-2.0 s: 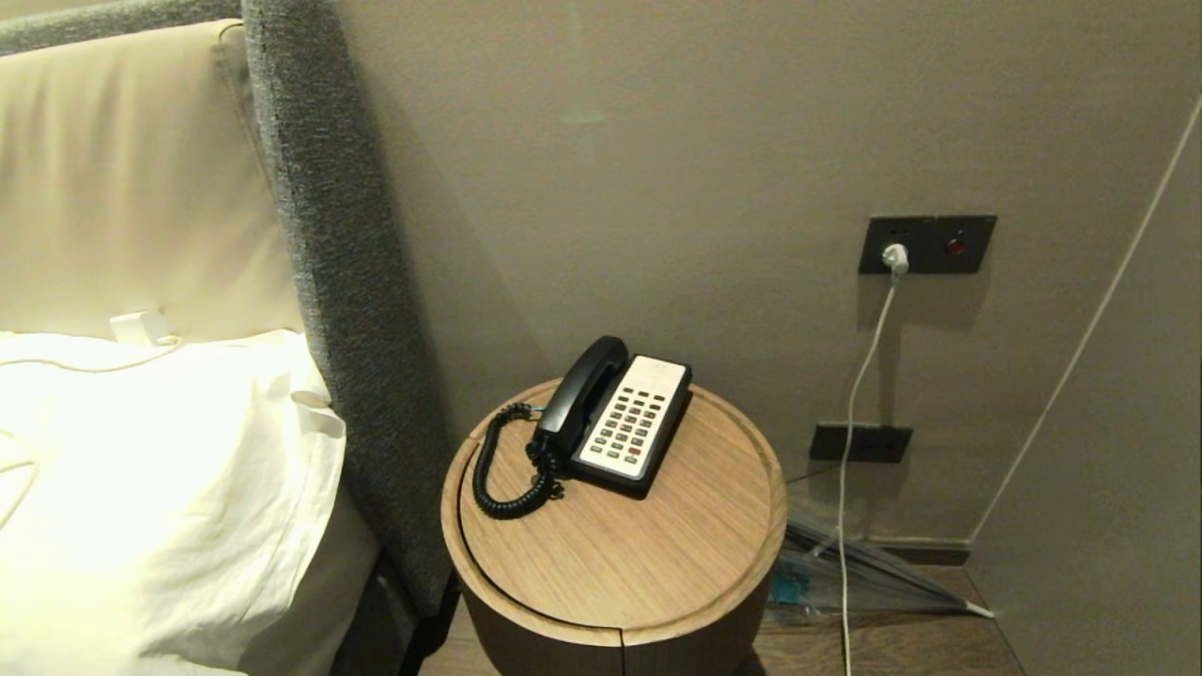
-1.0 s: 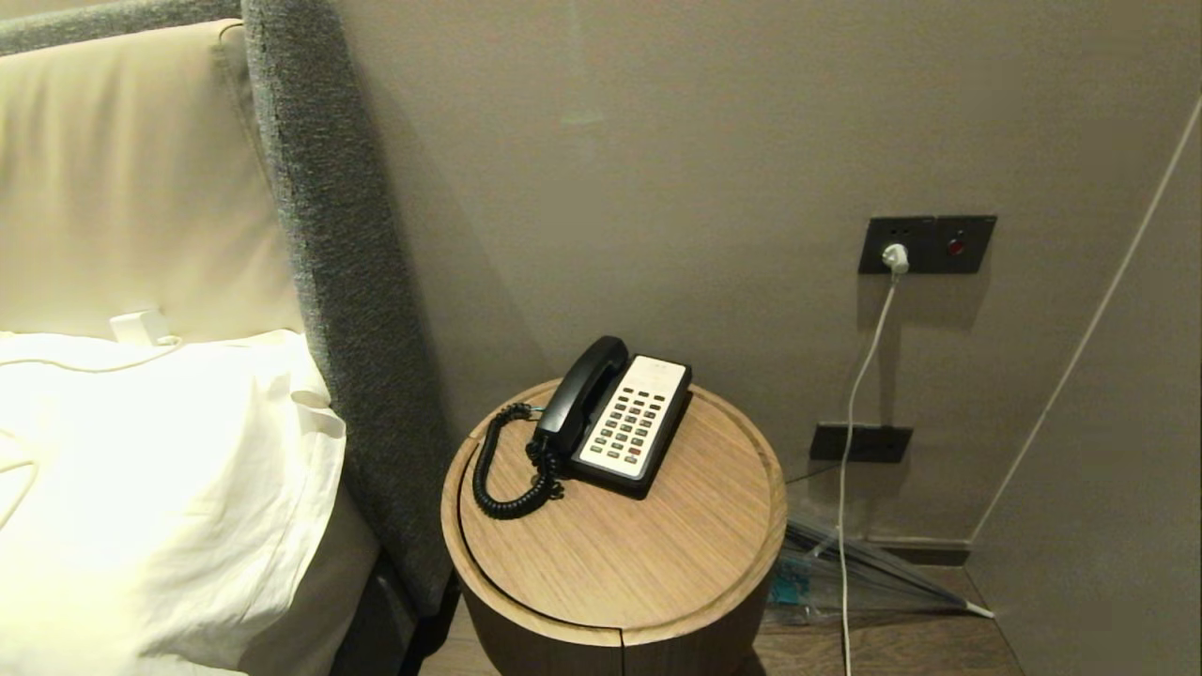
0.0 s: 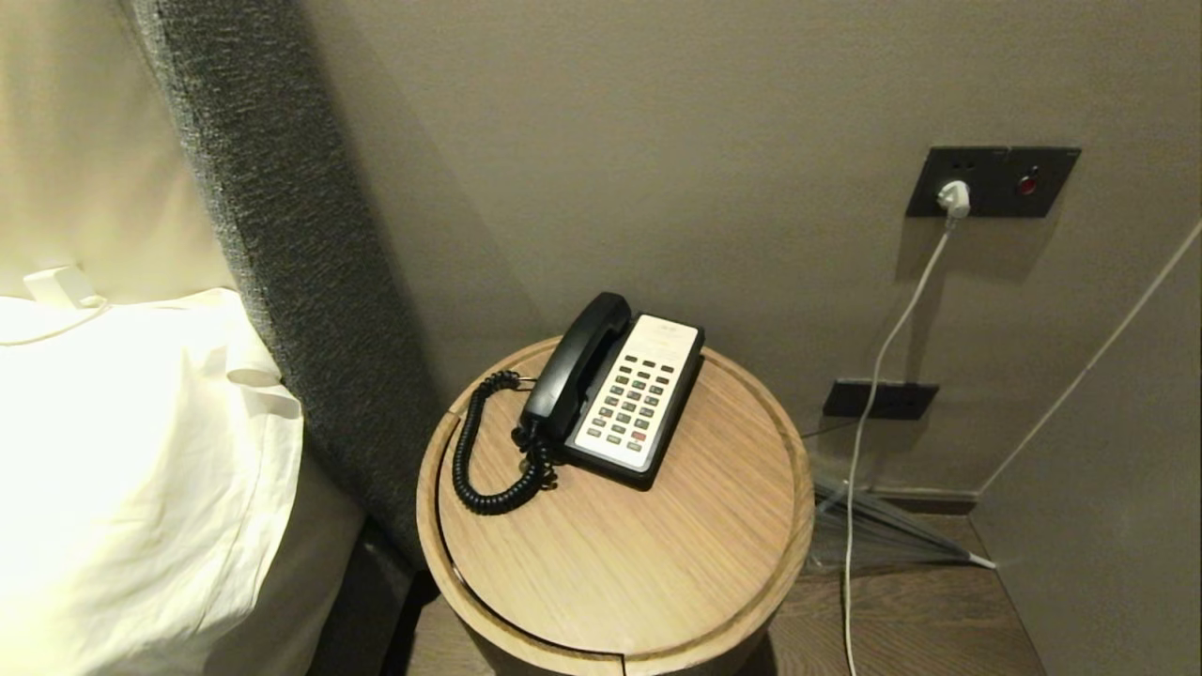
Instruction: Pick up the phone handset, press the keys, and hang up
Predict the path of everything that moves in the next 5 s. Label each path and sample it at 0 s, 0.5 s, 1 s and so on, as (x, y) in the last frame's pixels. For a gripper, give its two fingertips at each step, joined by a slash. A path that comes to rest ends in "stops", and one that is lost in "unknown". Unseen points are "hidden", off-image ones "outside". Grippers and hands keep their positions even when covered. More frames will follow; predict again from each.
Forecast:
black phone handset: (575, 368) (571, 350) (567, 337) (563, 327) stops
left gripper: outside outside outside outside outside outside (275, 240)/(263, 249) (435, 261)/(418, 268) (522, 278)/(475, 280) (560, 307)/(489, 300) (588, 347)/(506, 329)

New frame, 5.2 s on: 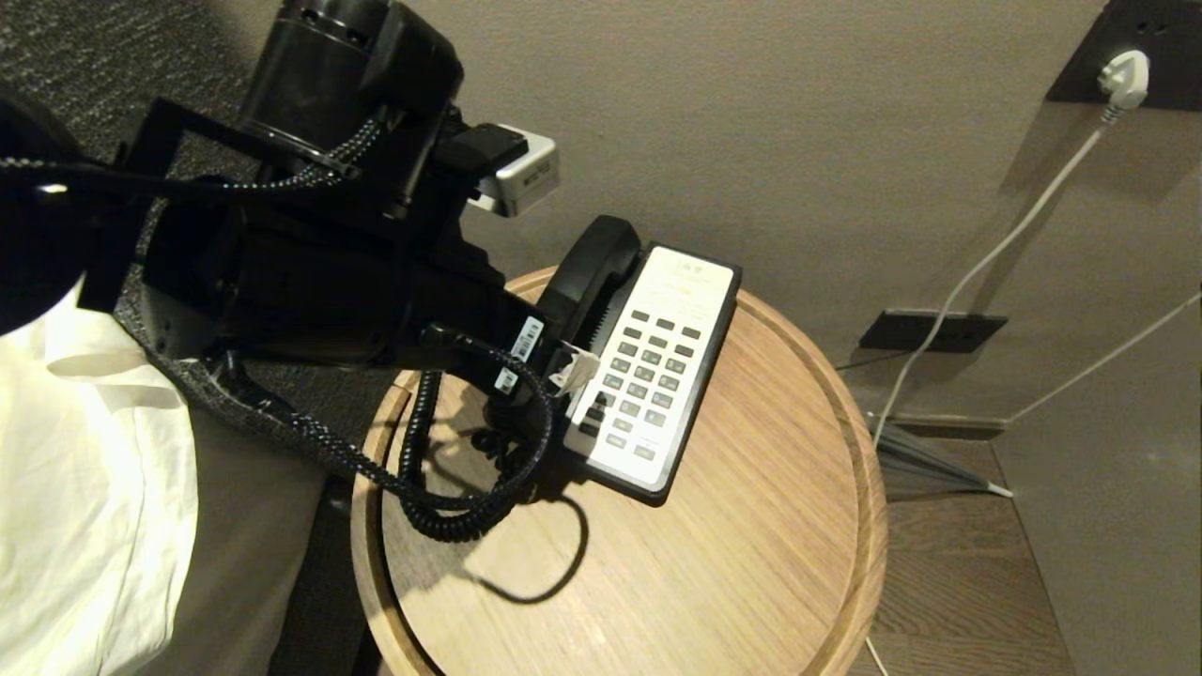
black phone handset: (563, 327) (563, 327) (561, 326) (559, 325) (541, 320) (474, 269) (368, 264) (264, 241) (186, 183) (153, 273) (141, 318)
left gripper: (599, 362)/(513, 340) (604, 366)/(519, 345) (592, 360)/(524, 343) (576, 352)/(530, 339) (560, 330)/(519, 322) (497, 274)/(452, 274) (394, 251)/(334, 274) (289, 205)/(215, 258) (197, 124)/(123, 207) (154, 231)/(89, 295) (129, 293)/(115, 346)

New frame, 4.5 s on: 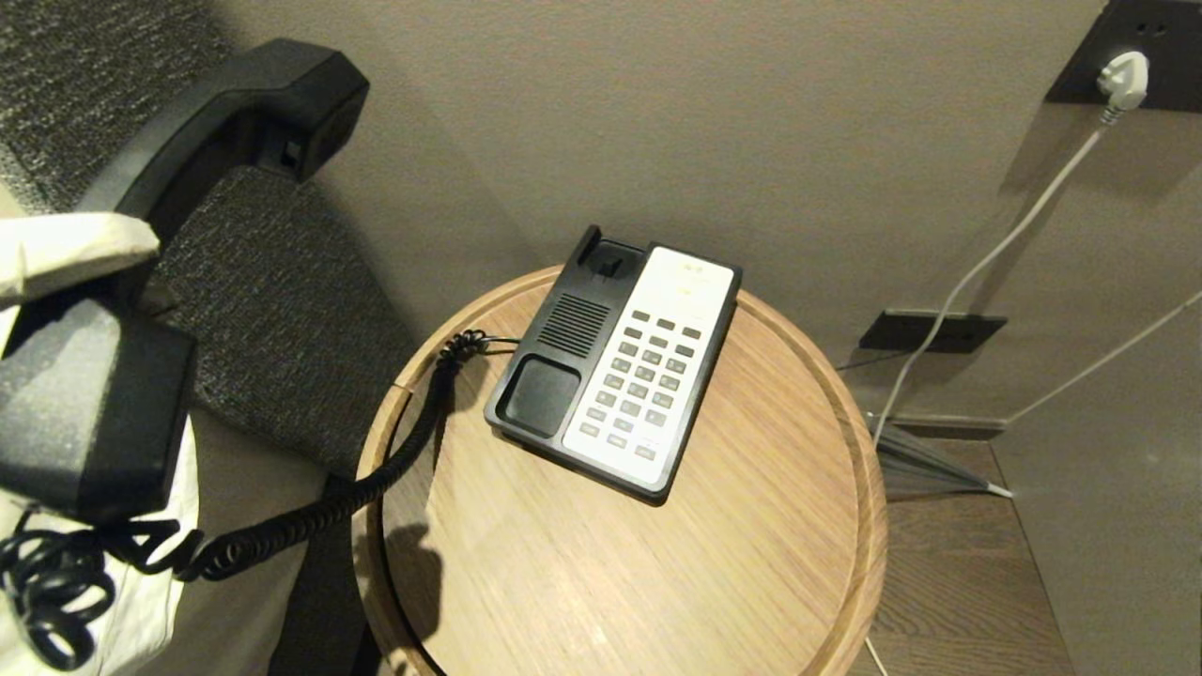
black phone handset: (154, 280) (140, 321) (125, 356) (108, 347) (104, 332) (110, 342) (122, 353) (127, 358) stops
left gripper: (156, 238)/(90, 302) (127, 297)/(116, 349) (97, 346)/(136, 388) (69, 335)/(117, 379) (60, 324)/(114, 370) (72, 330)/(121, 375) (91, 339)/(135, 383) (100, 344)/(143, 388) stops
right gripper: outside outside outside outside (967, 258)/(973, 266) (734, 254)/(737, 263) (685, 320)/(689, 327) (677, 346)/(679, 353) (673, 355)/(675, 363) (670, 360)/(672, 368) (666, 364)/(668, 371)

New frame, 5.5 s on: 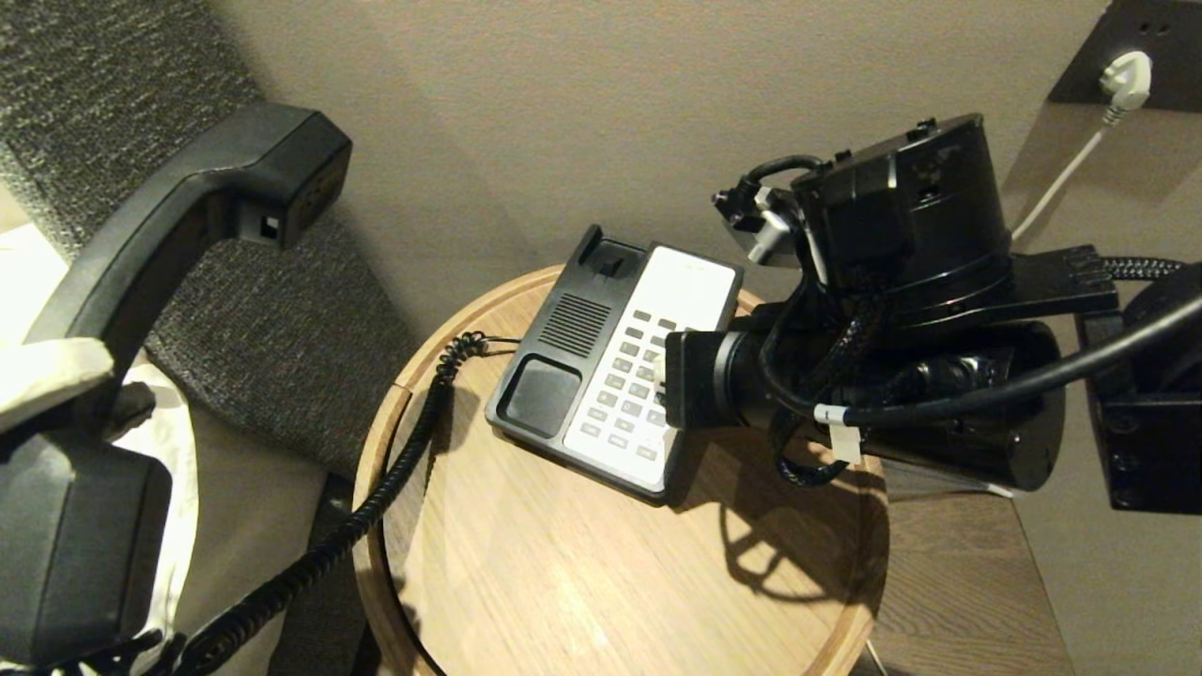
right gripper: (655, 368)/(657, 376) (641, 381)/(643, 388) (627, 393)/(629, 401) (619, 397)/(621, 404) (616, 380)/(618, 388) stops

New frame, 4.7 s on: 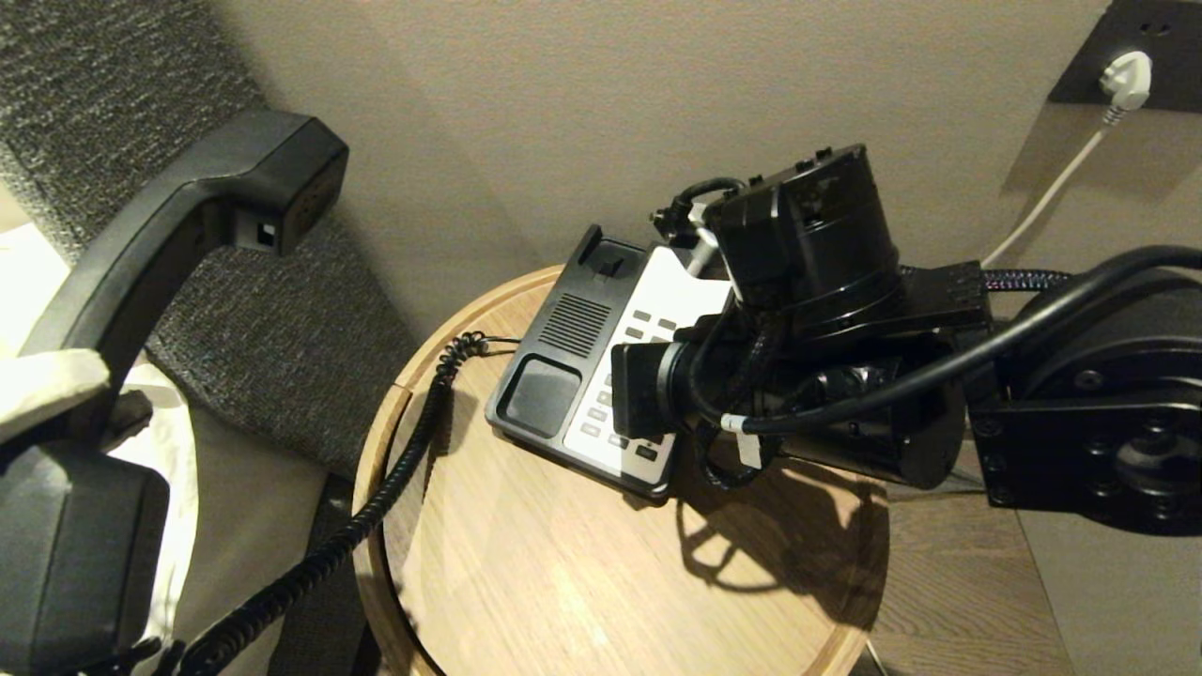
black phone handset: (135, 379) (137, 385) (137, 385) (138, 389) (139, 394) (141, 401) (144, 409) (146, 415) (141, 415) (134, 411) (128, 410)
left gripper: (107, 370)/(148, 407) (111, 377)/(150, 413) (111, 377)/(150, 413) (111, 382)/(150, 417) (111, 386)/(150, 420) (115, 394)/(153, 427) (119, 403)/(157, 434) (121, 409)/(159, 439) (115, 409)/(156, 439) (104, 408)/(149, 438) (98, 406)/(143, 438)
right gripper: (625, 383)/(627, 391) (625, 384)/(627, 391) (625, 394)/(627, 402) (630, 406)/(632, 413) (634, 417)/(636, 425) (640, 422)/(642, 431) (647, 427)/(648, 435) (651, 433)/(653, 442) (650, 447)/(652, 456) (641, 450)/(643, 460) (639, 452)/(641, 462)

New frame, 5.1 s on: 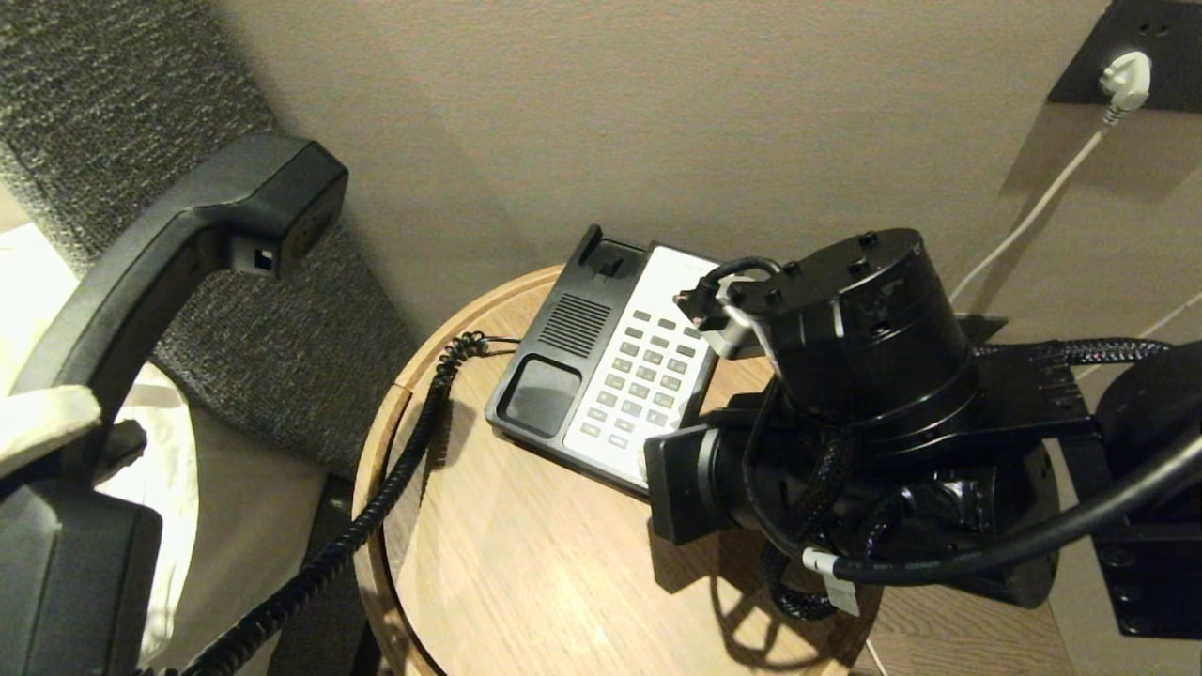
black phone handset: (128, 409) (131, 417) (175, 445) (350, 365) (505, 288) (562, 318) (562, 320) stops
left gripper: (98, 406)/(143, 438) (101, 414)/(145, 442) (154, 449)/(177, 460) (362, 389)/(314, 377) (515, 309)/(460, 294) (568, 342)/(521, 332) (573, 340)/(526, 332) (577, 339)/(531, 331) (581, 340)/(535, 331) (586, 348)/(534, 335) (599, 357)/(520, 336)
right gripper: (639, 453)/(640, 462) (652, 448)/(654, 457) (686, 428)/(689, 438) (775, 402)/(778, 411) (844, 382)/(849, 391) (881, 373)/(887, 382) (891, 377)/(897, 387) (901, 382)/(907, 391) (909, 386)/(914, 395) stops

